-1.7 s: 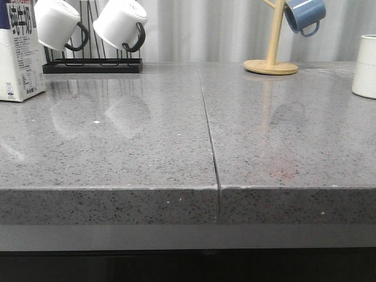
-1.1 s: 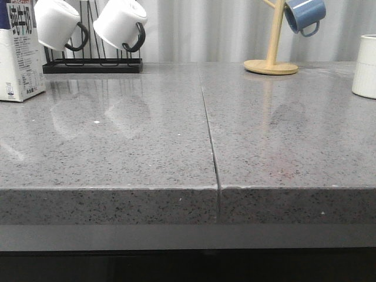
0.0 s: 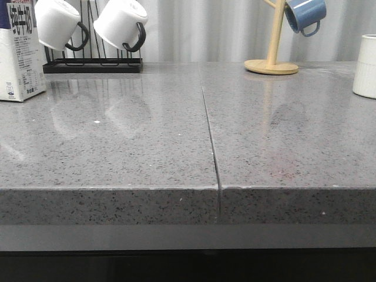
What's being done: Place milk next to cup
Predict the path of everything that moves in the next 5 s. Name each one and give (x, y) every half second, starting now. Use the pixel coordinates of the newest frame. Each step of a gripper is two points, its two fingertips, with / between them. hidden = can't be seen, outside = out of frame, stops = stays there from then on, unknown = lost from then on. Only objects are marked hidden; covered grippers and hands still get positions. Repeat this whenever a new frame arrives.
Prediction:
cream HOME mug: (370, 66) (370, 66) (370, 66) (370, 66) (371, 66) (372, 62) (344, 55) (270, 62) (211, 68) (211, 74) (211, 74)
robot's right gripper: outside outside outside outside outside outside outside (291, 1)/(293, 0) (249, 40)/(251, 40) (244, 45)/(256, 44) (275, 24)/(287, 23)

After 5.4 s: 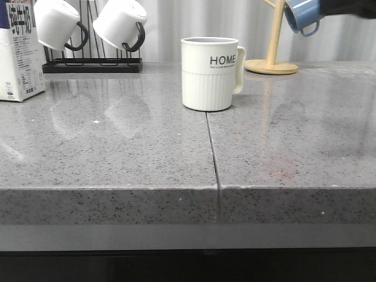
robot's left gripper: outside outside outside outside outside outside outside outside outside/(11, 12) outside/(6, 11) outside/(14, 10)

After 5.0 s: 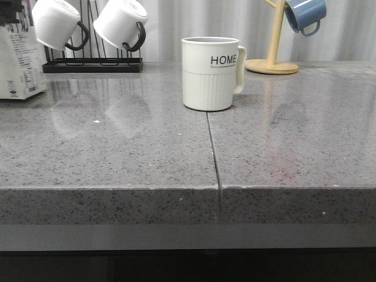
white and blue milk carton: (15, 48) (72, 47) (109, 47) (125, 49) (140, 51) (146, 52) stops
robot's left gripper: outside/(14, 11) outside outside (138, 6)/(160, 6) (130, 20)/(171, 21) outside outside outside stops

